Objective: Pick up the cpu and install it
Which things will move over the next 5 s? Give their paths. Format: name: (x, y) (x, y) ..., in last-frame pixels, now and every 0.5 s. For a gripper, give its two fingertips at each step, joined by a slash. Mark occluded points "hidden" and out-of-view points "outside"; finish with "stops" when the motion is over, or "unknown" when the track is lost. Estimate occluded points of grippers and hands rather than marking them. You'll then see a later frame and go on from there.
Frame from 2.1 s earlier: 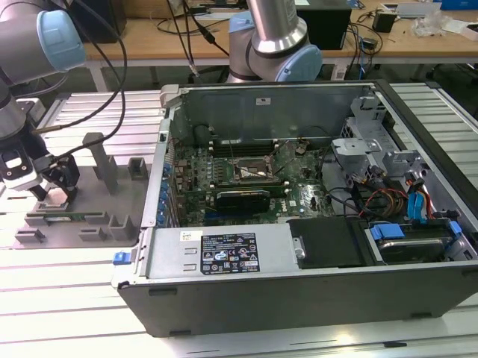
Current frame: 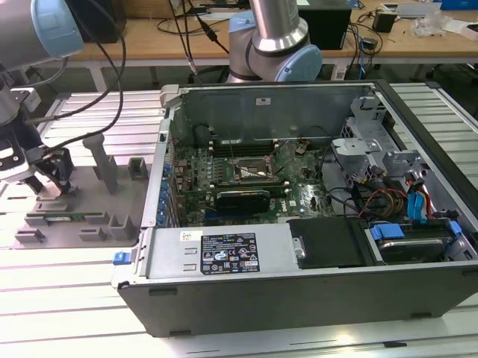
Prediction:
square silver CPU chip: (50, 190) (47, 186) (43, 182) (40, 177) (36, 171) (33, 166) (29, 160) (25, 155) (21, 151) (17, 145) (12, 137)
gripper: (68, 195)/(45, 196) (66, 191)/(42, 192) (62, 186)/(39, 187) (60, 182)/(36, 183) (56, 176)/(31, 177) (52, 170)/(27, 171) (49, 166)/(24, 167) (46, 161)/(20, 162) (42, 156)/(16, 157) (38, 150)/(12, 151) (34, 143)/(6, 144)

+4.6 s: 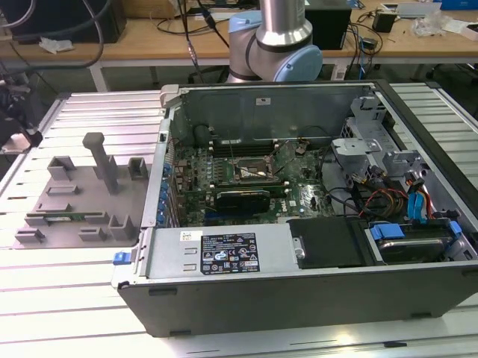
square silver CPU chip: (16, 144) (11, 135) (6, 127) (3, 119) (1, 112) (0, 107) (0, 104) (1, 104) (5, 104) (17, 103) (29, 103)
gripper: (38, 149)/(11, 150) (33, 142)/(5, 143) (28, 135)/outside (23, 127)/outside (18, 120)/outside (14, 113)/outside (13, 112)/outside (18, 112)/outside (29, 111)/outside (39, 111)/(9, 112) (51, 110)/(21, 111)

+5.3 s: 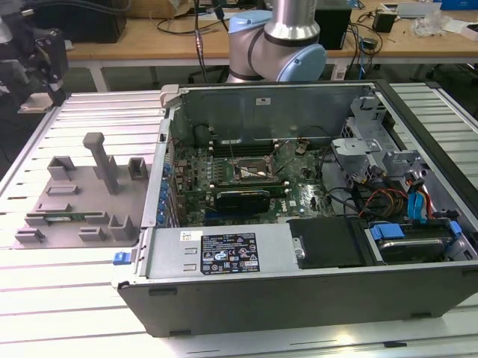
square silver CPU chip: (37, 103) (48, 102) (62, 102) (77, 101) (93, 101) (113, 100) (134, 99) (153, 98) (170, 97) (188, 97) (204, 96)
gripper: (58, 110)/(28, 111) (71, 109)/(41, 110) (82, 109)/(52, 110) (96, 109)/(66, 109) (115, 108)/(85, 109) (138, 107)/(108, 108) (154, 106)/(125, 107) (171, 106)/(142, 107) (195, 105)/(165, 106) (207, 104)/(178, 105) (221, 104)/(192, 105)

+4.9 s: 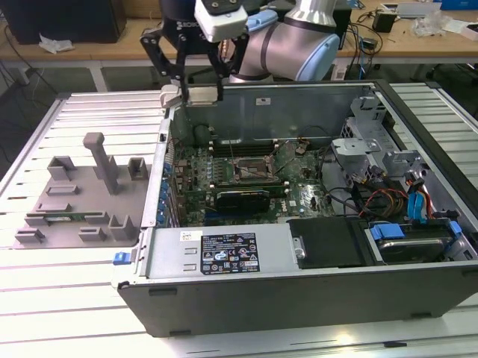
square silver CPU chip: (202, 96) (213, 96) (220, 96) (226, 98) (232, 102) (233, 106) (235, 109) (237, 116) (238, 124) (240, 131) (242, 138)
gripper: (218, 104)/(189, 105) (229, 103)/(200, 104) (238, 103)/(210, 104) (242, 104)/(213, 105) (247, 109)/(219, 110) (249, 113)/(221, 114) (250, 116)/(223, 117) (252, 122)/(224, 123) (252, 129)/(225, 129) (252, 136)/(226, 136) (256, 142)/(230, 143)

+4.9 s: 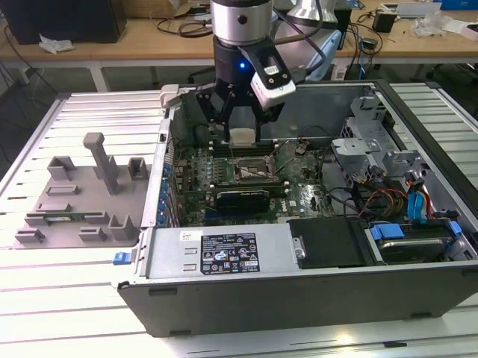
square silver CPU chip: (242, 137) (244, 140) (247, 142) (249, 144) (253, 147) (253, 153) (253, 157) stops
gripper: (254, 141)/(229, 142) (257, 144)/(232, 145) (259, 146)/(235, 147) (262, 147)/(239, 148) (265, 151)/(242, 151) (265, 155)/(243, 155) (265, 160)/(243, 160) stops

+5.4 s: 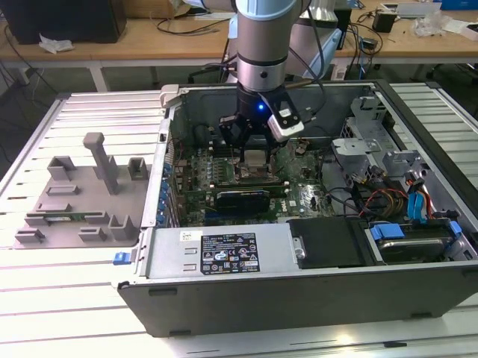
gripper: (266, 161)/(244, 161) (266, 162)/(244, 161) (266, 162)/(245, 160) (266, 163)/(245, 160) (267, 164)/(246, 159) (267, 165)/(247, 158) (266, 166)/(248, 158) (266, 167)/(249, 157) stops

